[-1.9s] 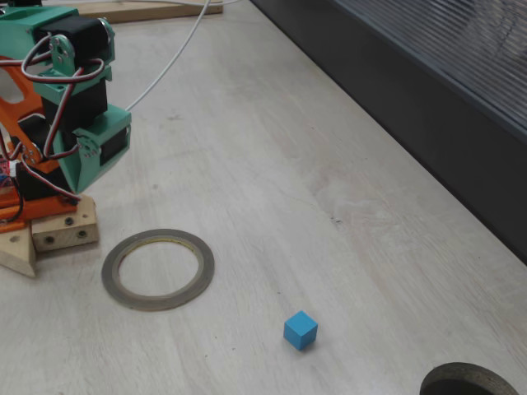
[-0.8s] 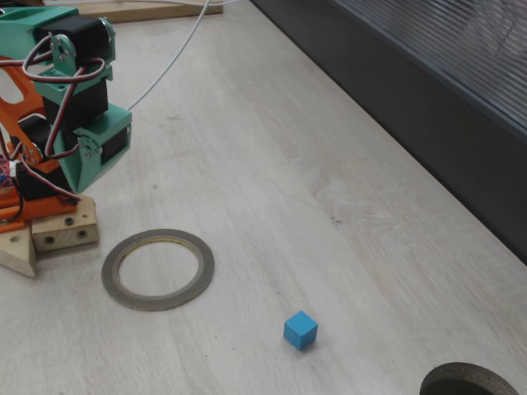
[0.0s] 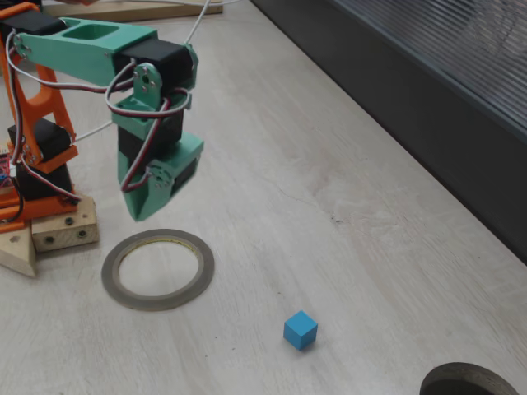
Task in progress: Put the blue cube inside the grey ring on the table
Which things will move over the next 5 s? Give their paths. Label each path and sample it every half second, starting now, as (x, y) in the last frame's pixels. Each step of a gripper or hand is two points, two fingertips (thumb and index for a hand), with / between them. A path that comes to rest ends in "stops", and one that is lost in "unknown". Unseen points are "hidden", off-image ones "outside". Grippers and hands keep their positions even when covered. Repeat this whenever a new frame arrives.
human hand on the left: outside (104, 10)/(119, 8) (126, 13)/(144, 7) (129, 16)/(147, 10) (130, 21)/(149, 18) (122, 19)/(132, 16) (123, 18)/(133, 17) (122, 19)/(134, 19) (121, 19)/(138, 21) (127, 26)/(151, 16) (128, 36)/(158, 18)
gripper: (139, 226)/(140, 226) (180, 254)/(181, 254) (253, 308)/(254, 307) (274, 315)/(274, 315) (285, 338)/(286, 337) (285, 340)/(285, 340) (286, 340)/(286, 339) (286, 340)/(286, 339) (286, 342)/(303, 314) (286, 341)/(309, 302) (286, 341)/(309, 302)

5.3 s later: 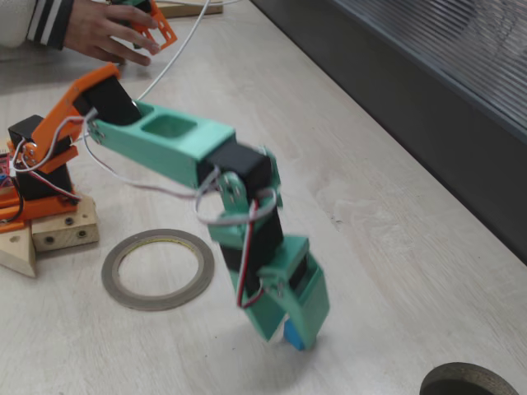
blue cube: (301, 330) (295, 329) (295, 329) (279, 311) (271, 300) (260, 280) (228, 246) (197, 228) (172, 221) (147, 214) (134, 214)
human hand on the left: (125, 45)/(157, 25) (124, 45)/(156, 26) (125, 41)/(152, 24) (124, 39)/(147, 25) (120, 27)/(144, 21) (111, 14)/(133, 13) (96, 10)/(114, 8) (84, 11)/(101, 8) (75, 13)/(92, 11) (66, 16)/(83, 14) (65, 20)/(83, 20)
gripper: (279, 348)/(302, 310) (275, 352)/(298, 313) (275, 352)/(298, 314) (275, 352)/(278, 347) (275, 352)/(278, 347) (269, 336)/(272, 331) (236, 306)/(240, 301) (193, 280)/(197, 277) (159, 267)/(163, 263) (141, 263)/(145, 259) (133, 262)/(137, 259)

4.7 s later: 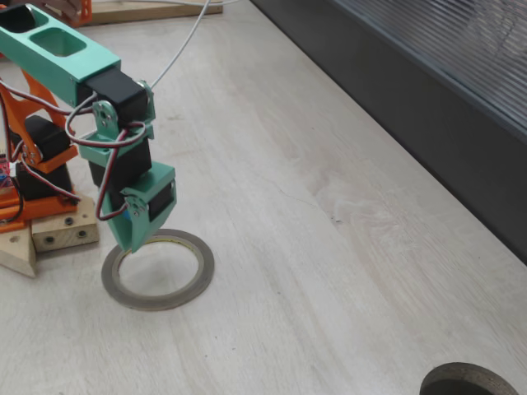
blue cube: (137, 211) (132, 216) (132, 216) (132, 216) (132, 216) (133, 222) (139, 250) (141, 261) stops
human hand on the left: (63, 16)/(80, 16) (66, 22)/(85, 23) (63, 21)/(86, 14) (54, 18)/(69, 21) (53, 17)/(66, 20) (51, 16)/(65, 20) (52, 16)/(67, 20) (59, 19)/(77, 21) (69, 23)/(92, 21) (71, 18)/(95, 11) (72, 13)/(93, 5)
gripper: (139, 262)/(143, 259) (128, 262)/(132, 258) (128, 262)/(132, 259) (128, 262)/(132, 259) (128, 262)/(131, 258) (128, 262)/(132, 258) (128, 262)/(155, 238) (128, 262)/(156, 237) (128, 262)/(156, 237) (137, 261)/(165, 236) (151, 261)/(179, 235)

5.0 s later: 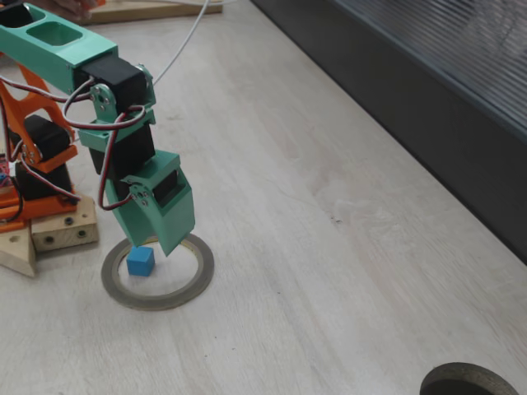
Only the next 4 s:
human hand on the left: (72, 13)/(93, 5) (63, 12)/(81, 6) (55, 9)/(72, 4) (47, 7)/(63, 3) (40, 5)/(54, 2) (41, 6)/(56, 2) (42, 8)/(59, 2) (43, 9)/(60, 5) (44, 12)/(61, 10)
gripper: (151, 261)/(179, 235) (132, 249)/(135, 247) (133, 249)/(133, 248) (91, 216)/(91, 215) (79, 205)/(80, 204) (74, 202)/(75, 202) (72, 202)/(72, 202) (72, 202)/(72, 201) (83, 213)/(83, 213)

